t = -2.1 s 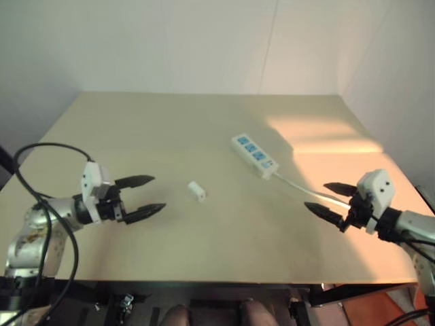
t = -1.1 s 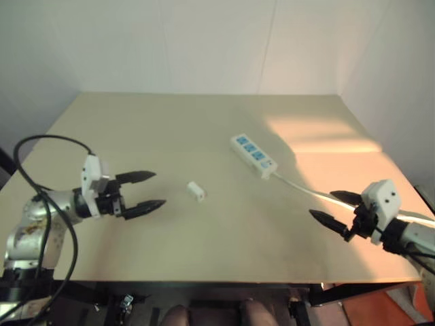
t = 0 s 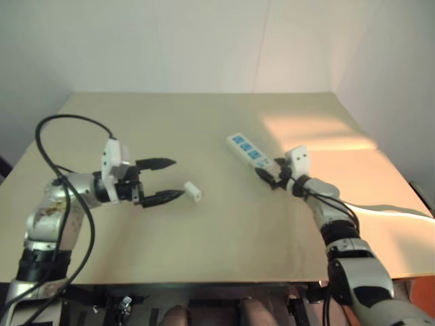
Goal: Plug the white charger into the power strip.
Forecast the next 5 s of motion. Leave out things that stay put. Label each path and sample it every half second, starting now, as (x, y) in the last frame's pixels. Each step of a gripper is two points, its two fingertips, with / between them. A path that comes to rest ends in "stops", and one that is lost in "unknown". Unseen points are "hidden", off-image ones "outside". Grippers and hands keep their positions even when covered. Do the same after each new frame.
white power strip with blue sockets: (254, 156) (256, 162) (259, 169) (268, 181) (268, 183) (268, 182) (268, 182) (268, 181) (268, 200) (267, 218) (252, 231)
left gripper: (177, 162)/(186, 192) (179, 165)/(187, 195) (181, 169)/(189, 198) (187, 171)/(193, 200) (188, 171)/(194, 201) (186, 171)/(192, 202) (184, 172)/(191, 202) (183, 173)/(190, 203) (199, 146)/(202, 177) (216, 119)/(215, 150) (215, 145)/(203, 173)
right gripper: (273, 160)/(255, 168) (277, 166)/(259, 176) (284, 175)/(266, 186) (292, 185)/(274, 197) (296, 185)/(276, 197) (297, 186)/(277, 197) (294, 187)/(274, 197) (292, 187)/(273, 198) (293, 199)/(280, 216) (294, 210)/(287, 233) (278, 219)/(275, 245)

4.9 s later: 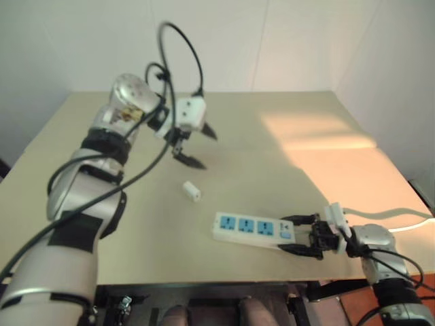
white power strip with blue sockets: (254, 230) (244, 232) (241, 232) (241, 233) (240, 233) (240, 233) (239, 232) (239, 231) (237, 225) (222, 219) (220, 219)
white charger: (194, 192) (194, 192) (194, 192) (194, 192) (195, 192) (196, 193) (198, 194) (203, 193) (227, 149) (224, 185) (228, 197)
left gripper: (217, 140)/(207, 169) (207, 163)/(188, 186) (203, 179)/(182, 198) (204, 184)/(182, 203) (204, 188)/(185, 204) (204, 191)/(190, 203) (204, 195)/(195, 203) (207, 193)/(199, 200) (237, 145)/(232, 158) (231, 170)/(232, 180) (235, 184)/(236, 194)
right gripper: (280, 219)/(277, 245) (269, 219)/(267, 247) (268, 221)/(264, 248) (267, 222)/(263, 249) (266, 222)/(261, 249) (266, 222)/(261, 250) (266, 223)/(260, 250) (267, 222)/(260, 249) (262, 215)/(257, 241) (246, 206)/(244, 233) (244, 207)/(242, 233)

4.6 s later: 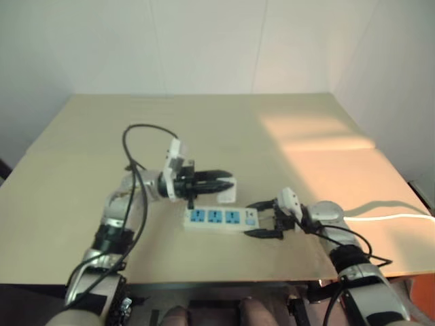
white charger: (227, 190) (228, 199) (230, 208) (230, 214) (230, 216) (229, 217) (230, 217) (231, 216) (234, 214) stops
left gripper: (233, 175)/(235, 185) (235, 186)/(236, 196) (237, 196)/(237, 207) (238, 203)/(238, 214) (237, 205)/(236, 216) (233, 203)/(232, 217) (214, 185)/(215, 207) (194, 166)/(198, 197) (176, 182)/(181, 213) (159, 192)/(164, 224) (142, 202)/(147, 236)
right gripper: (245, 206)/(243, 233) (244, 207)/(242, 233) (243, 208)/(240, 233) (242, 208)/(239, 233) (241, 208)/(239, 234) (242, 209)/(239, 235) (243, 209)/(240, 235) (245, 209)/(241, 236) (272, 208)/(271, 237) (301, 211)/(299, 242) (330, 213)/(327, 247)

